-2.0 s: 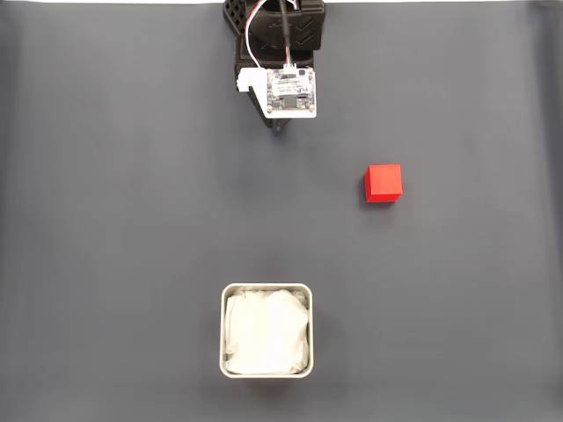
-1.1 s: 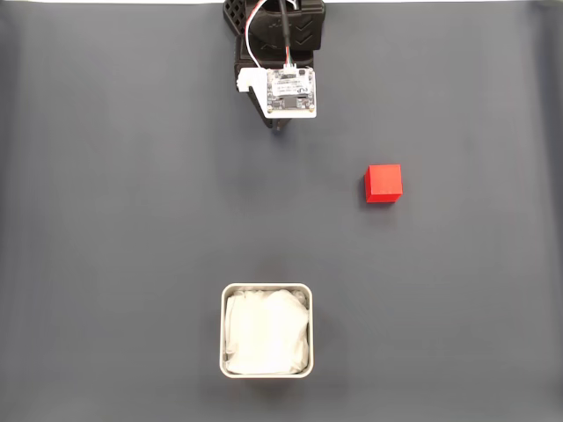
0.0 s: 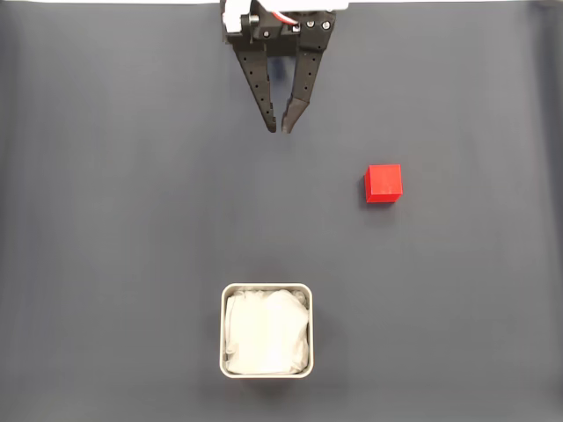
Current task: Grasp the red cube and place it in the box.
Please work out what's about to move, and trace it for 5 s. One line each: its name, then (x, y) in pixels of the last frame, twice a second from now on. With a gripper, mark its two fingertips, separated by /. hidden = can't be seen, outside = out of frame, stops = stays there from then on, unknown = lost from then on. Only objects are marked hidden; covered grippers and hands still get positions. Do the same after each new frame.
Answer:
black robot gripper: (274, 131)/(286, 133) (289, 138)/(301, 139) (304, 145)/(316, 146) (346, 144)/(358, 142) (378, 137)/(405, 127) (385, 140)/(432, 113) (386, 148)/(444, 109) (382, 160)/(439, 120) (369, 178)/(426, 141) (362, 178)/(420, 145) (362, 186)/(420, 152)

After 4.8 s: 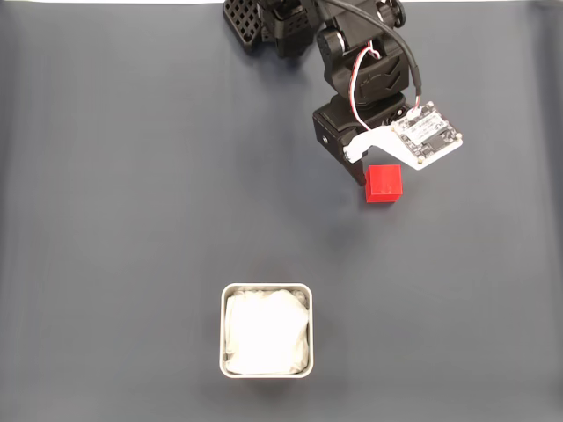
red cube: (384, 183) (384, 183) (386, 183) (393, 181) (401, 179) (408, 178) (409, 179) (409, 181) (412, 183) (417, 186) (413, 200)
black robot gripper: (362, 185)/(420, 150) (362, 189)/(420, 156) (368, 192)/(424, 157) (376, 191)/(430, 155) (385, 190)/(436, 152) (394, 190)/(442, 149) (394, 191)/(433, 160) (393, 192)/(423, 171) (395, 194)/(426, 172) (398, 197)/(433, 176) (391, 211)/(432, 193)

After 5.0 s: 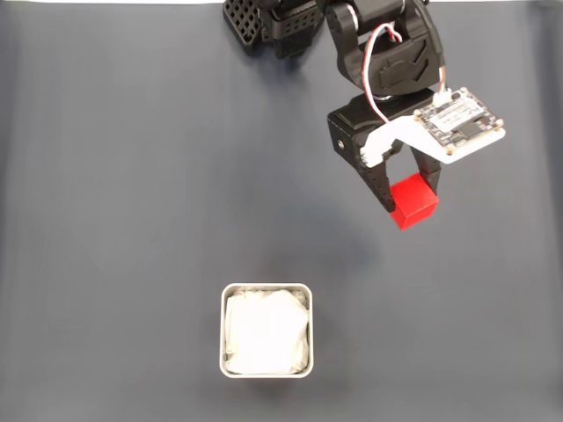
red cube: (413, 200) (391, 223) (351, 254) (310, 285) (286, 311) (272, 326) (267, 329) stops
black robot gripper: (391, 211)/(432, 193) (367, 231)/(413, 218) (327, 258)/(375, 253) (286, 287)/(336, 289) (262, 311)/(312, 316) (248, 325)/(298, 332) (244, 328)/(294, 335) (244, 326)/(293, 333) (245, 323)/(321, 321) (245, 321)/(364, 304) (245, 323)/(368, 305)

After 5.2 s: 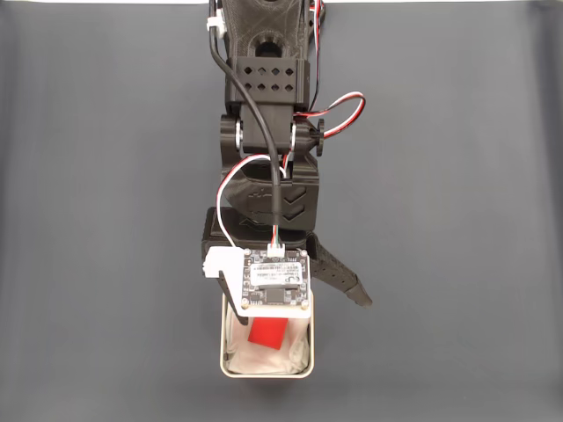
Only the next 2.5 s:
black robot gripper: (245, 324)/(369, 305) (245, 324)/(348, 316) (267, 236)/(281, 237) (270, 155)/(280, 156) (274, 127)/(281, 130) (274, 127)/(282, 130)

